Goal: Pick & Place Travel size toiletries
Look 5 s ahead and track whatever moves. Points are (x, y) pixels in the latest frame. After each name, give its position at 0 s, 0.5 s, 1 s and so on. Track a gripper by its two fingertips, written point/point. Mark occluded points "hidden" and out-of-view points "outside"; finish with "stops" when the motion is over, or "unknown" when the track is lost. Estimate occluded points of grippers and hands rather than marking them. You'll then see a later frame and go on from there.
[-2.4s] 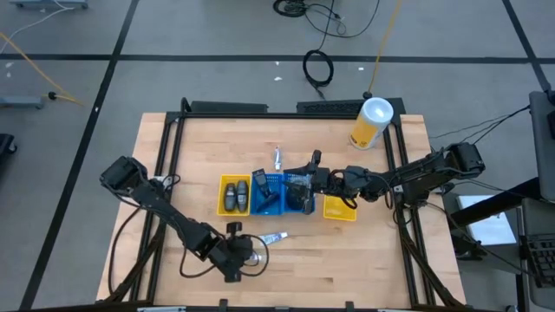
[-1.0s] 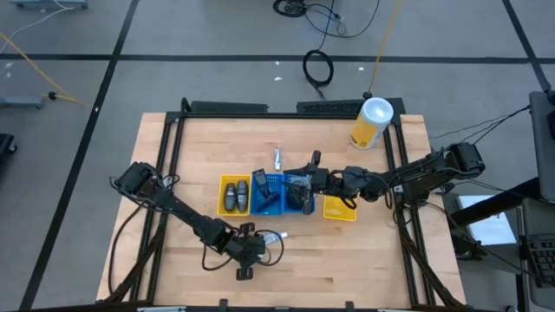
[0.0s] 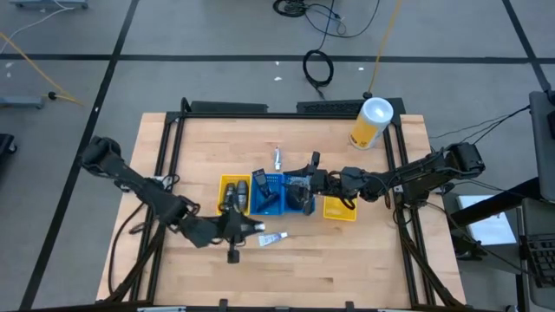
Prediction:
white tube with purple label: (253, 228) (263, 200) (272, 172) (284, 169) (287, 167) (291, 166) (295, 164) (319, 172) (328, 184) (333, 195) (337, 205)
robot's left gripper: (265, 226)/(265, 229) (270, 187)/(272, 190) (282, 167)/(283, 170) (293, 163)/(295, 166) (297, 163)/(298, 166) (296, 162)/(299, 167) (277, 155)/(286, 165) (265, 166)/(273, 176) (276, 186)/(281, 197) (281, 207)/(282, 218) (279, 210)/(279, 221)
robot's right gripper: (282, 183)/(283, 174) (282, 186)/(283, 177) (282, 186)/(283, 176) (282, 182)/(284, 173) (283, 175)/(286, 169) (285, 172)/(285, 172) (292, 167)/(292, 167) (320, 178)/(320, 178) (340, 194)/(340, 194) (348, 202)/(348, 202) (345, 207)/(346, 206)

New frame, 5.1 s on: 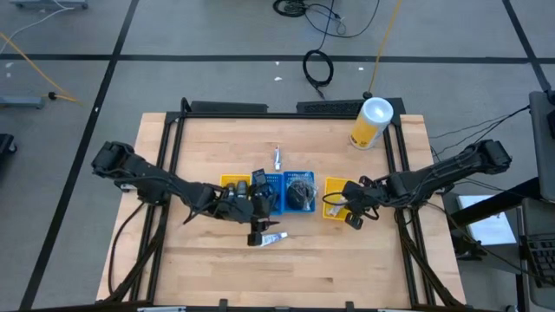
white and blue toothpaste tube: (272, 238) (272, 238) (272, 238) (272, 238) (272, 238) (273, 237) (278, 237) (288, 211) (298, 185) (299, 176) (298, 171)
robot's left gripper: (279, 210)/(279, 221) (282, 222)/(282, 232) (285, 230)/(285, 240) (284, 228)/(284, 238) (282, 229)/(283, 238) (283, 232)/(284, 234) (290, 234)/(290, 236) (304, 207)/(304, 209) (310, 178)/(311, 181) (307, 162)/(308, 165) (307, 162)/(308, 165)
robot's right gripper: (345, 207)/(346, 205) (339, 208)/(340, 205) (338, 207)/(339, 204) (337, 207)/(337, 204) (336, 207)/(337, 204) (336, 207)/(337, 204) (336, 207)/(336, 204) (328, 207)/(329, 204) (314, 192)/(314, 188) (302, 183)/(303, 180) (299, 179)/(300, 175)

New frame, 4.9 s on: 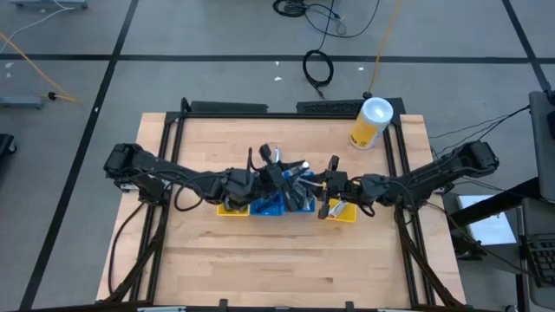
white and blue toothpaste tube: (298, 172) (298, 168) (298, 168) (298, 168) (296, 171) (298, 169) (312, 175) (333, 186) (338, 196) stops
robot's left gripper: (307, 162)/(308, 165) (307, 160)/(308, 162) (307, 160)/(308, 163) (307, 159)/(309, 163) (302, 163)/(304, 167) (293, 158)/(300, 168) (276, 150)/(286, 162) (277, 147)/(284, 159) (273, 143)/(280, 154) (273, 139)/(279, 150) (272, 138)/(279, 148)
robot's right gripper: (299, 181)/(300, 177) (294, 180)/(296, 173) (293, 173)/(295, 167) (294, 170)/(294, 170) (295, 169)/(295, 169) (301, 165)/(301, 165) (317, 177)/(317, 177) (340, 190)/(340, 190) (347, 199)/(347, 199) stops

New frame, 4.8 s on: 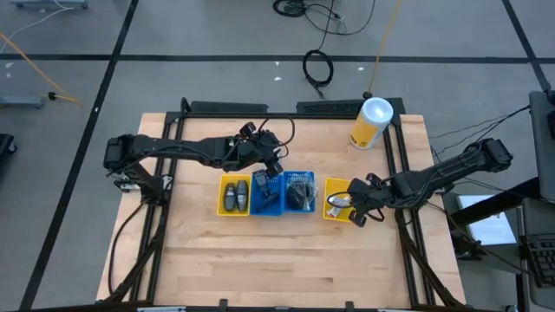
robot's left gripper: (272, 138)/(279, 148) (273, 138)/(281, 147) (273, 148)/(281, 153) (273, 146)/(282, 149) (272, 143)/(281, 146) (273, 145)/(282, 148) (270, 144)/(279, 147) (269, 148)/(278, 151) (270, 146)/(276, 154) (274, 156)/(274, 165) (268, 153)/(269, 163)
robot's right gripper: (350, 203)/(352, 201) (342, 202)/(344, 196) (340, 201)/(341, 197) stops

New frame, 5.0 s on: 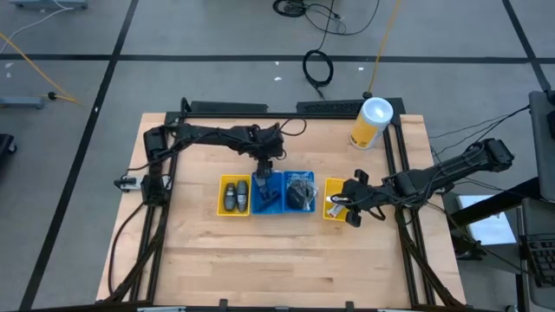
white toothpaste tube: hidden hidden hidden hidden (272, 169) (272, 169) hidden hidden (276, 160) (294, 172) (305, 193)
blue plastic basket: (267, 192) (268, 199) (268, 201) stops
dark grey tube: (262, 185) (261, 193) (260, 196) stops
robot's left gripper: (268, 153)/(269, 163) (269, 161)/(268, 172) (270, 162)/(269, 173) (273, 162)/(273, 172) (274, 164)/(274, 174) (274, 166)/(274, 176) (274, 171)/(274, 175) (273, 166)/(273, 167) (278, 155)/(278, 157) (302, 173)/(301, 176) (313, 194)/(312, 197)
robot's right gripper: (337, 201)/(338, 197) (336, 199)/(337, 195) (336, 200)/(338, 195) (336, 200)/(338, 195) (336, 200)/(338, 195) (336, 200)/(337, 196) (336, 200)/(337, 196) (336, 200)/(337, 196) (329, 200)/(330, 196) (324, 199)/(324, 195) (319, 198)/(319, 193)

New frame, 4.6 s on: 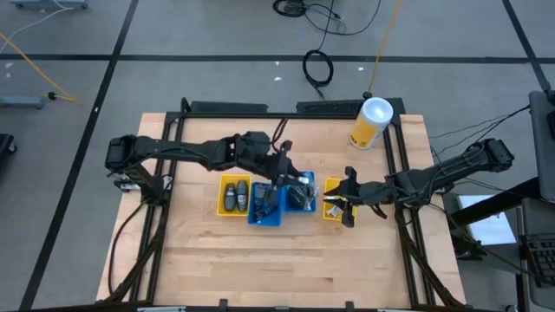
white toothpaste tube: (298, 179) (307, 198) (308, 208) (306, 218) (303, 223) (301, 226) (297, 229) (294, 233) (293, 235) (289, 239) (285, 241)
robot's left gripper: (305, 180)/(304, 182) (316, 199)/(315, 202) (316, 213)/(314, 216) (313, 224)/(311, 227) (308, 231)/(306, 234) (308, 230)/(306, 233) (306, 233)/(303, 236) (298, 240)/(295, 242) (299, 243)/(296, 244) (291, 246)/(288, 248) (287, 248)/(284, 250)
robot's right gripper: (324, 200)/(325, 195) (317, 199)/(317, 193) (316, 209)/(314, 197) (310, 212)/(307, 199) (308, 214)/(306, 210) (308, 216)/(308, 215) (312, 224)/(308, 215) (315, 228)/(310, 218) (315, 228)/(308, 217) (315, 232)/(308, 223) (309, 223)/(303, 214)

